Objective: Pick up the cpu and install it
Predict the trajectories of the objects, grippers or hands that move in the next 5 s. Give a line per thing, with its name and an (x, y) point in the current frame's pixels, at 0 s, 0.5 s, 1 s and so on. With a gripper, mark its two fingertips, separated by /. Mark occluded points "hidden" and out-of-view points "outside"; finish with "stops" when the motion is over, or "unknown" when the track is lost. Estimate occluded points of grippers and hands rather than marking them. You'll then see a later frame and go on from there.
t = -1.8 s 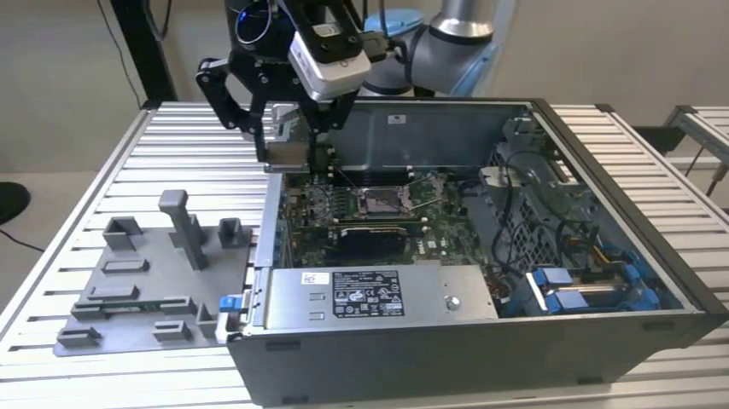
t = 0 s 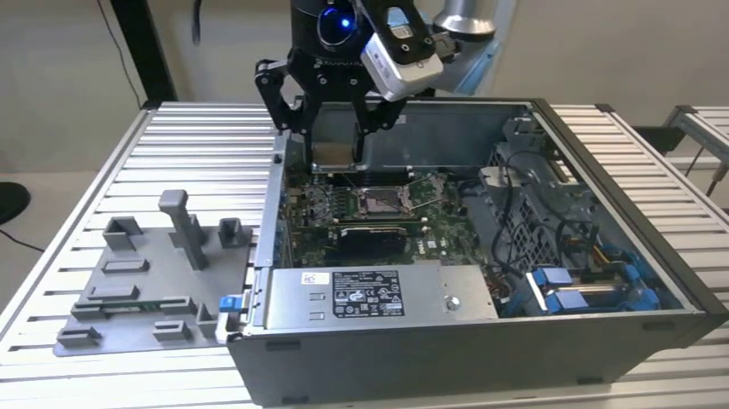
square metallic cpu: (333, 158) (342, 157) (352, 157) (362, 156) (369, 153) (372, 148) (373, 139) (372, 131) (370, 123) (368, 115) (366, 108)
gripper: (337, 157)/(337, 157) (350, 157)/(350, 157) (362, 157)/(362, 157) (368, 157)/(368, 157) (369, 156)/(369, 156) (372, 150)/(372, 150) (373, 142)/(373, 142) (372, 134)/(372, 134) (370, 125)/(370, 125) (368, 118)/(368, 118) (367, 111)/(367, 111)

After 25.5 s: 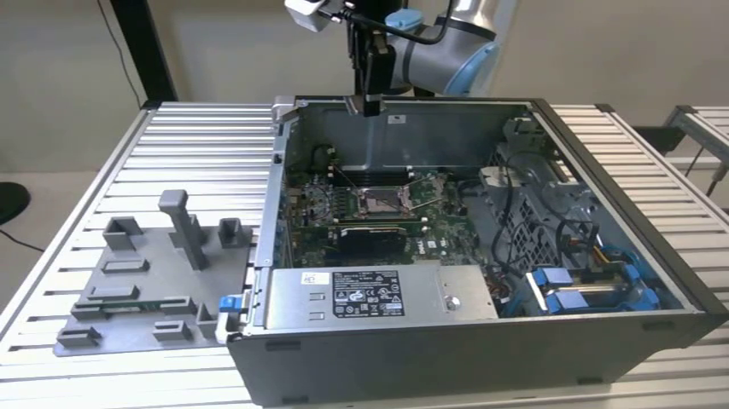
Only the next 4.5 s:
square metallic cpu: (362, 103) (362, 106) (362, 107) (361, 109) (361, 110) (360, 111) (360, 112) (359, 114) stops

